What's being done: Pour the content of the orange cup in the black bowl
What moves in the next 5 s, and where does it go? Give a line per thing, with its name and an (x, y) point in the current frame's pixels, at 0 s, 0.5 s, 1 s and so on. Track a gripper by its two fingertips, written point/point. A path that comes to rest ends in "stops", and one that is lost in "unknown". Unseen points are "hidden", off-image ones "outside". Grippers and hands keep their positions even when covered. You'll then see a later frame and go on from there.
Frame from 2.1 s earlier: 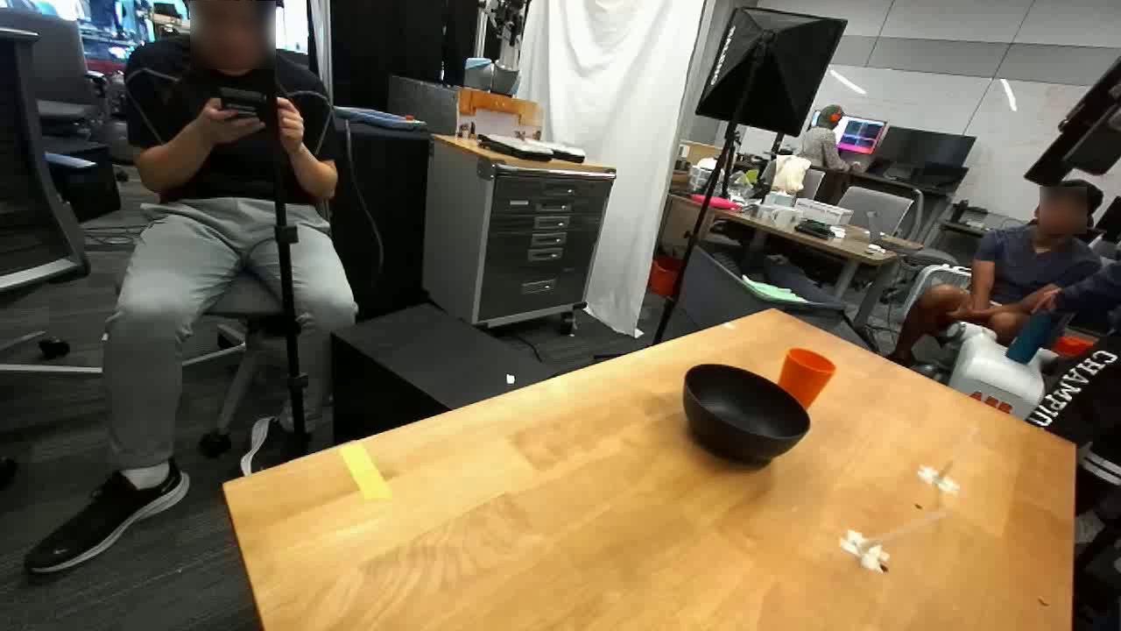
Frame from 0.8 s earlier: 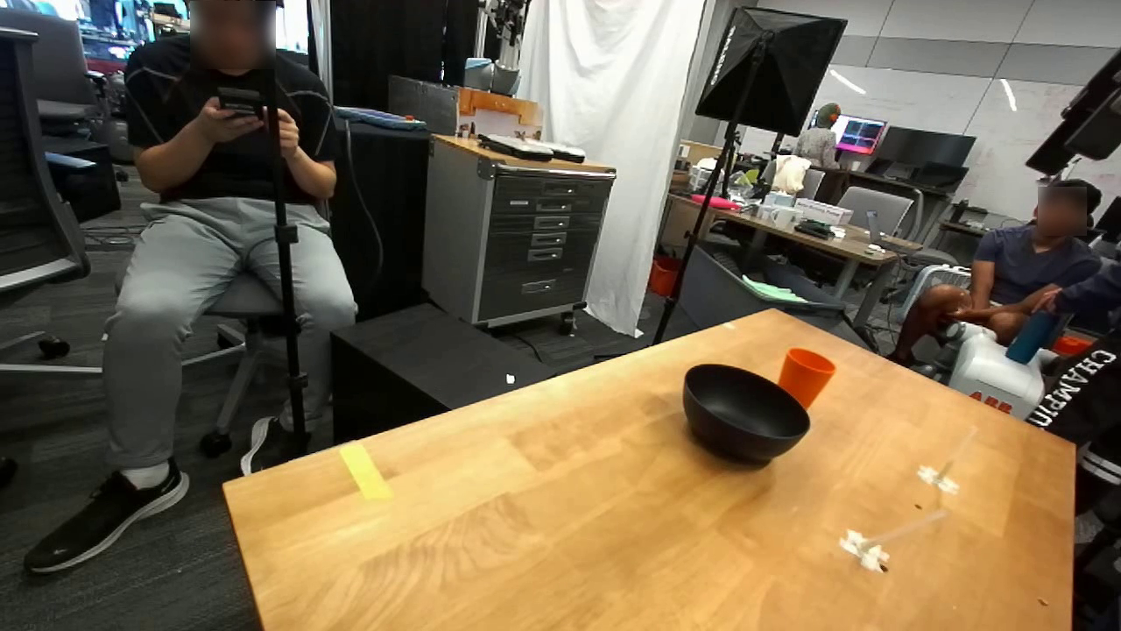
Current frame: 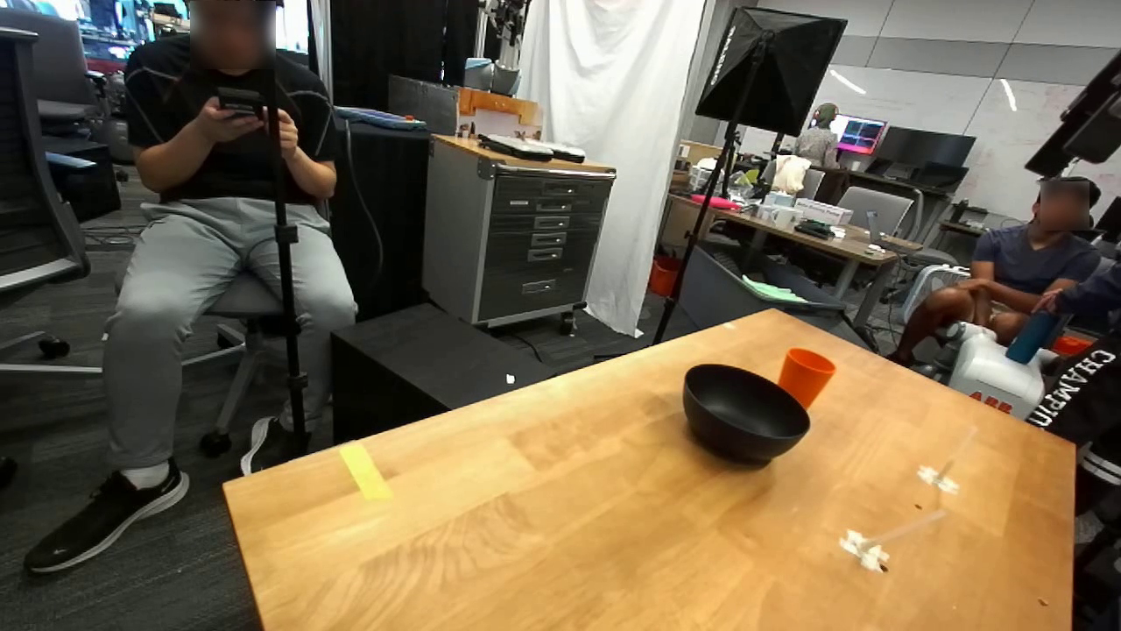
gripper: (1038, 172)/(1076, 159) (1024, 121)/(1033, 100) (1004, 117)/(984, 94) (969, 143)/(934, 126) (958, 155)/(921, 140) (948, 160)/(911, 146) (928, 209)/(887, 199) (893, 276)/(852, 270) (872, 315)/(832, 312) (858, 336)/(820, 337) (851, 350)/(814, 356)

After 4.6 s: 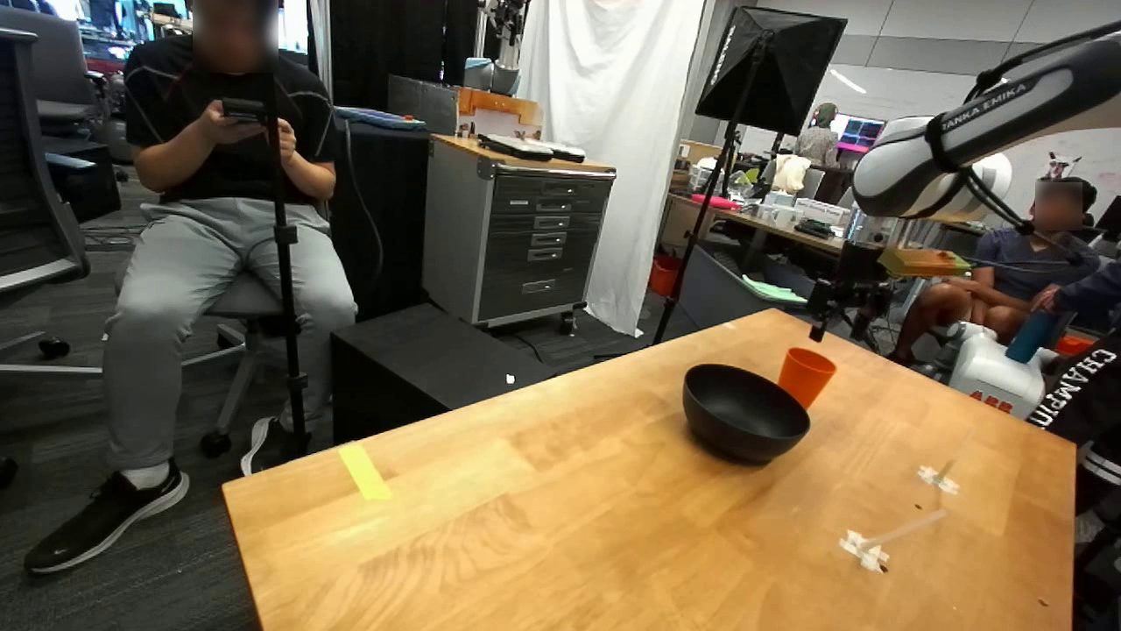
gripper: (857, 340)/(819, 342) (847, 352)/(811, 358) (834, 364)/(802, 372) (831, 360)/(800, 368) (826, 364)/(805, 370) (814, 366)/(811, 367) (815, 367)/(813, 367) (820, 368)/(819, 368) (827, 359)/(825, 359) (821, 348)/(819, 349) (812, 356)/(810, 357)

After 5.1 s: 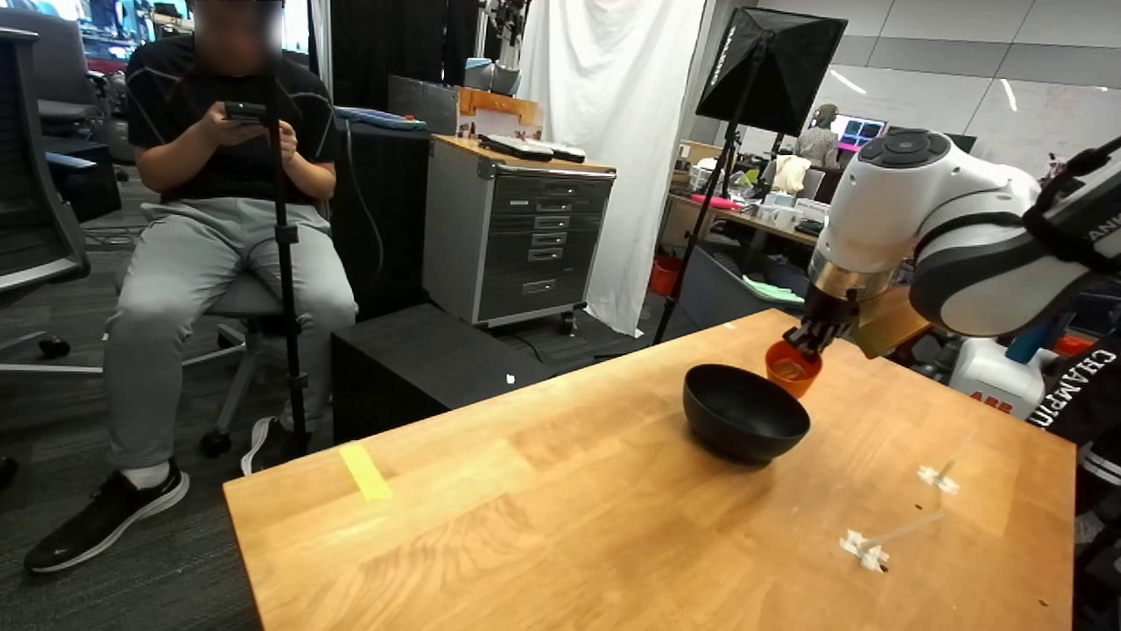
orange cup: (792, 368) (787, 368) (793, 367) (797, 349) (789, 340) (764, 347) (756, 353) stops
small yellow-green pieces: (788, 372) (783, 373) (789, 373) (792, 357) (782, 349) (754, 356) (745, 363) (754, 370) (749, 372) (741, 408) (735, 420)
gripper: (811, 356)/(808, 357) (806, 354)/(803, 356) (812, 357)/(809, 359) (822, 338)/(819, 339) (811, 330)/(808, 331) (782, 341)/(779, 342) (773, 340)/(769, 342) (787, 346)/(784, 348) stops

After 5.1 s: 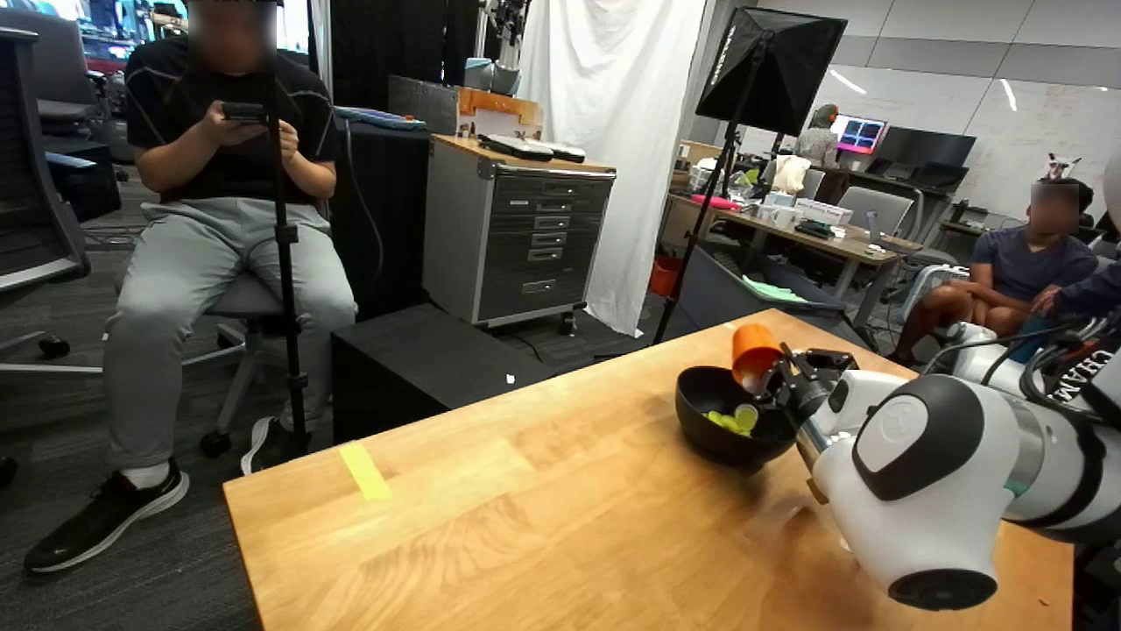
orange cup: (757, 356) (749, 348) (744, 347) (740, 353) (736, 349) (743, 331) (772, 301) (819, 277) (862, 330) (902, 403) (900, 368)
gripper: (779, 349)/(776, 351) (770, 344)/(767, 346) (767, 341)/(763, 343) (763, 348)/(760, 349) (759, 341)/(756, 343) (764, 328)/(761, 329) (789, 296)/(785, 296) (838, 281)/(835, 280) (891, 324)/(889, 323) (936, 425)/(933, 424) (936, 339)/(934, 338)

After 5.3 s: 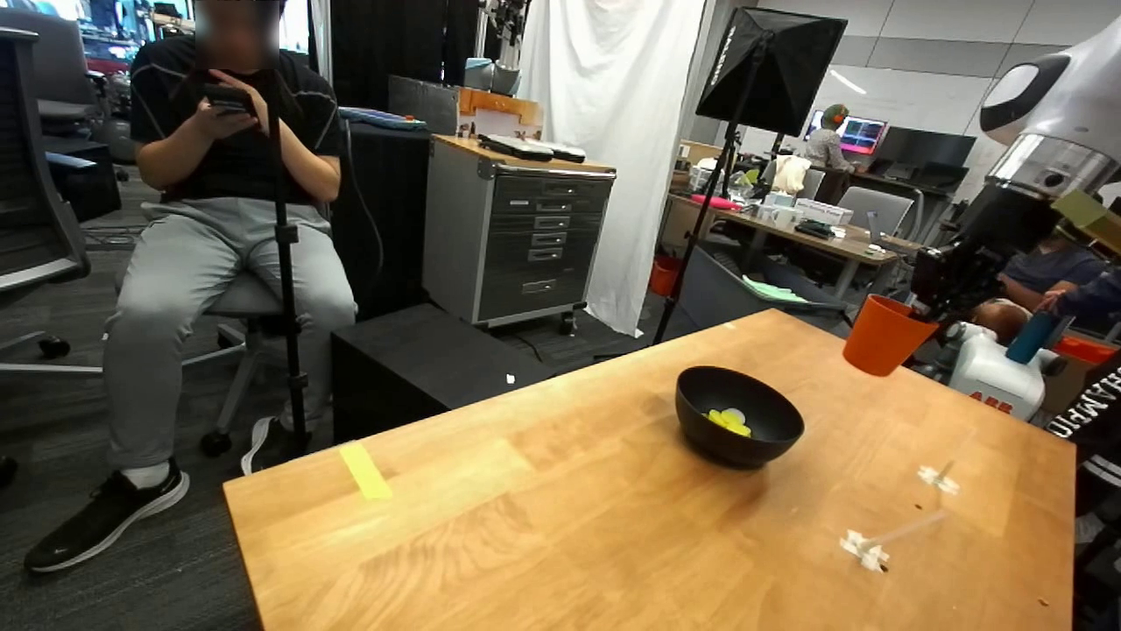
orange cup: (886, 335) (870, 364) (859, 368) (846, 369) (842, 384) (841, 395) (843, 402) stops
gripper: (915, 335)/(913, 335) (898, 363)/(895, 363) (886, 365)/(884, 365) (870, 364)/(868, 364) (865, 381)/(862, 381) (865, 389)/(862, 390) (866, 396)/(863, 397) (879, 396)/(853, 399) (887, 379)/(852, 384) (900, 369)/(873, 378) (909, 389)/(893, 411)

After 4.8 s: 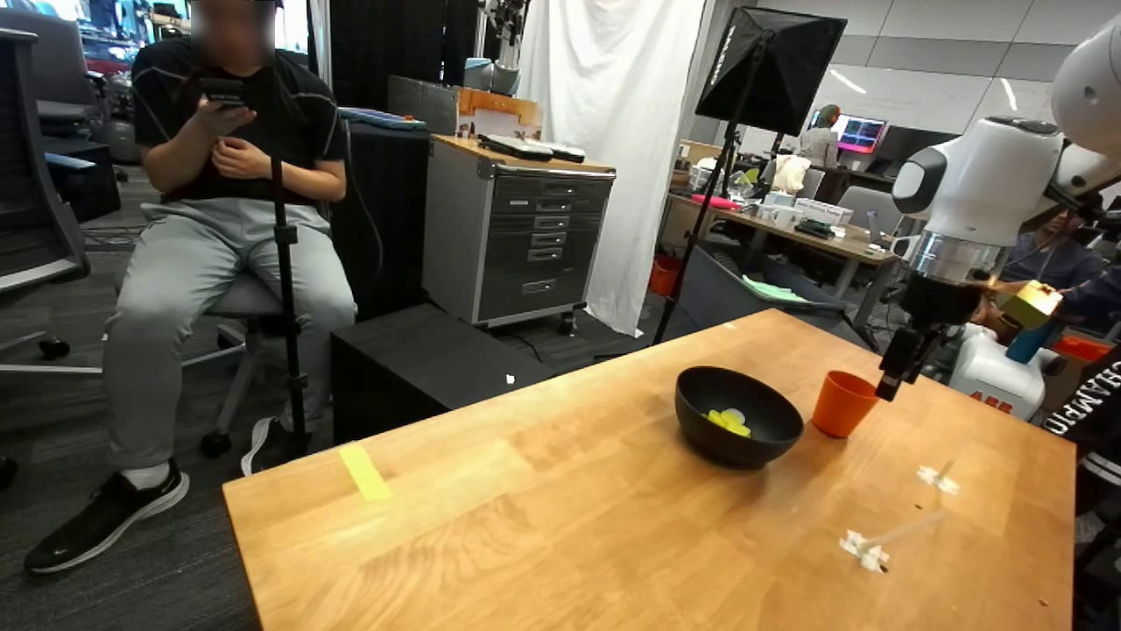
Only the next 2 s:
gripper: (908, 384)/(889, 401) (912, 390)/(904, 419) (919, 376)/(914, 410) stops

